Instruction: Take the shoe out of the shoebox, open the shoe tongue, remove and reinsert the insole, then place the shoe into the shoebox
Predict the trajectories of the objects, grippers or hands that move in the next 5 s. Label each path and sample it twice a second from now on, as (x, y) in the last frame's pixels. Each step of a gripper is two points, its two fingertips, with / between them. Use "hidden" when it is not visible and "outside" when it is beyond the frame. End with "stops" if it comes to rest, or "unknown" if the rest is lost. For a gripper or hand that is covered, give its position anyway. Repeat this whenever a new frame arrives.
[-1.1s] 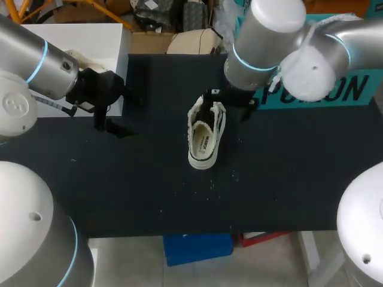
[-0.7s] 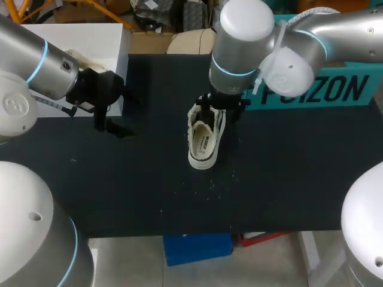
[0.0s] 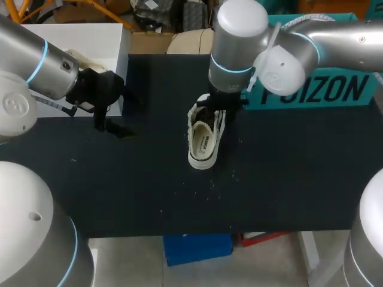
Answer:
black and white canvas shoe: (206, 130) (206, 130) (202, 126) (208, 108) (232, 91) (255, 74) (281, 55) (299, 46) (301, 49) (303, 53) (304, 63)
robot's right gripper: (211, 124)/(223, 124) (212, 132)/(221, 131) (212, 127)/(212, 127) (224, 102)/(225, 102) (247, 77)/(248, 77) (248, 71)/(248, 70) (286, 40)/(286, 40) (311, 23)/(311, 22) (308, 31)/(308, 30) (304, 47)/(304, 47) (306, 59)/(306, 59)

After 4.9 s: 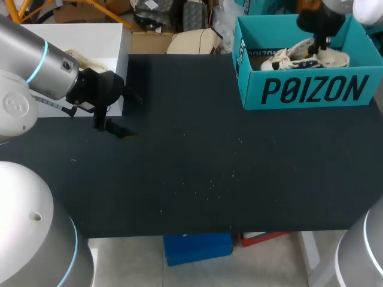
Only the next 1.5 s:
black and white canvas shoe: (304, 62) (303, 71) (302, 75) (302, 75)
robot's right gripper: (306, 58)/(306, 58) (305, 68)/(305, 68) (309, 64)/(308, 55) (311, 50)/(311, 31)

